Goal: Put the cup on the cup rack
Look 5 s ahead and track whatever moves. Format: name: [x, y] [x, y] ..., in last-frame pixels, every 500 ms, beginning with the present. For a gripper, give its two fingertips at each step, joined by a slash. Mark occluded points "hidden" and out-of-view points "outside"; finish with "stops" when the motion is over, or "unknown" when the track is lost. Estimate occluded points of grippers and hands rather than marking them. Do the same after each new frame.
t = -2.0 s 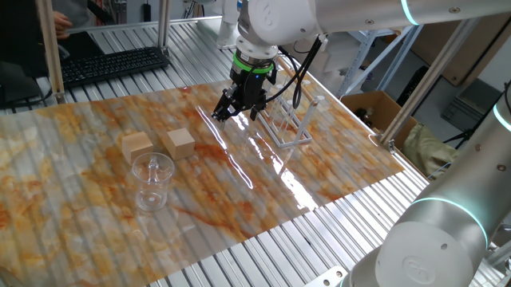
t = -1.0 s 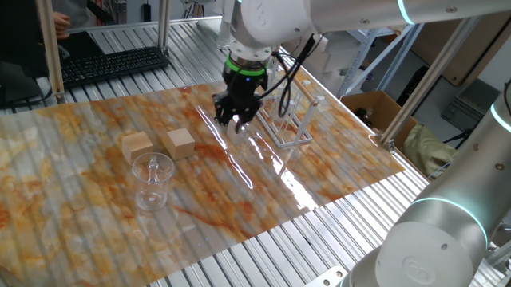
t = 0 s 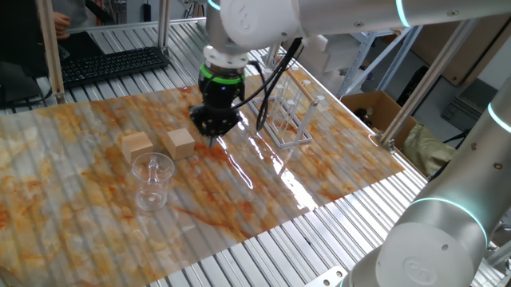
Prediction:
gripper: [208, 146]/[208, 146] [194, 160]/[194, 160] [183, 162]/[199, 162] [182, 161]/[199, 161] [186, 162]/[197, 161] [191, 161]/[191, 161] [191, 162]/[191, 162] [187, 162]/[187, 162] [164, 168]/[165, 168] [142, 171]/[151, 171] [127, 170]/[142, 170]

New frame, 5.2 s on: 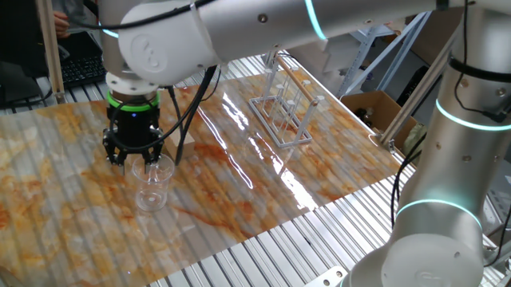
clear plastic cup: [152, 182] [152, 182] [152, 182] [153, 183] [153, 185] [153, 185] [153, 183] [160, 179] [168, 175] [175, 171] [184, 166]
gripper: [124, 173]/[142, 172] [123, 175]/[141, 174] [122, 177]/[140, 176] [122, 179]/[140, 178] [129, 179]/[135, 179] [131, 176]/[134, 176] [140, 169]/[141, 169] [150, 162]/[151, 162] [157, 158]/[159, 158] [166, 155]/[167, 155] [175, 148]/[176, 149]

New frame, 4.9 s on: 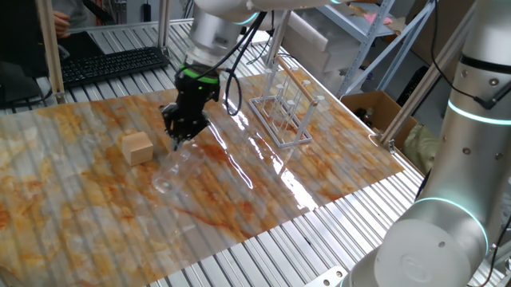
clear plastic cup: [180, 167] [196, 161] [199, 160] [203, 159] [207, 158] [208, 158] stops
gripper: [173, 149]/[174, 150] [186, 145]/[187, 145] [196, 143]/[197, 143] [203, 142]/[204, 142] [206, 141]/[207, 141] [207, 141]/[208, 141] [209, 139]/[210, 139] [210, 138]/[211, 138] [207, 136]/[215, 139] [204, 131]/[221, 136] [207, 128]/[223, 132]

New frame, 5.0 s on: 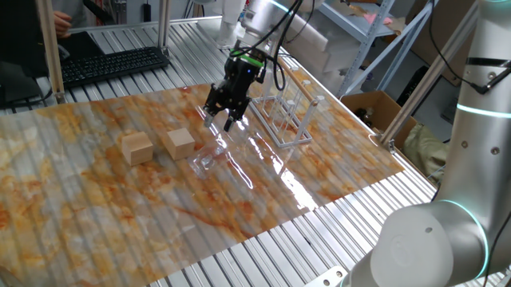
clear plastic cup: [211, 156] [228, 167] stops
gripper: [207, 127]/[224, 130] [207, 129]/[224, 129] [202, 134]/[223, 134] [200, 136]/[222, 137] [200, 135]/[221, 140] [200, 136]/[218, 145] [198, 136]/[217, 152] [198, 134]/[219, 158] [199, 137]/[216, 163] [199, 140]/[215, 167] [199, 143]/[216, 169]

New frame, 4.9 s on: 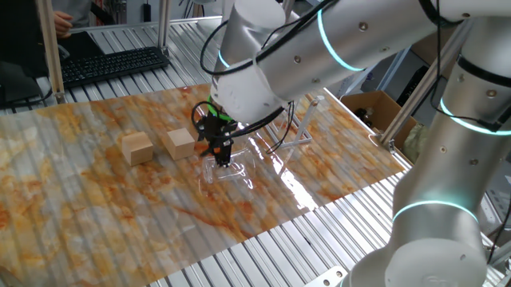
gripper: [199, 141]/[215, 168] [199, 143]/[217, 168] [198, 146]/[217, 170] [197, 146]/[217, 169] [196, 149]/[217, 171] [197, 152]/[217, 170] [198, 156]/[215, 169] stops

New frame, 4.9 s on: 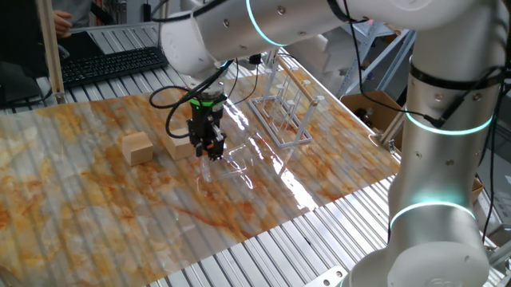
gripper: [199, 155]/[212, 165] [200, 155]/[213, 166] [200, 154]/[213, 164] [201, 156]/[210, 164] [198, 151]/[217, 166] [195, 146]/[219, 166] [196, 146]/[218, 166] [196, 146]/[218, 167] [197, 145]/[218, 167] [201, 148]/[223, 170] [207, 151]/[228, 173]

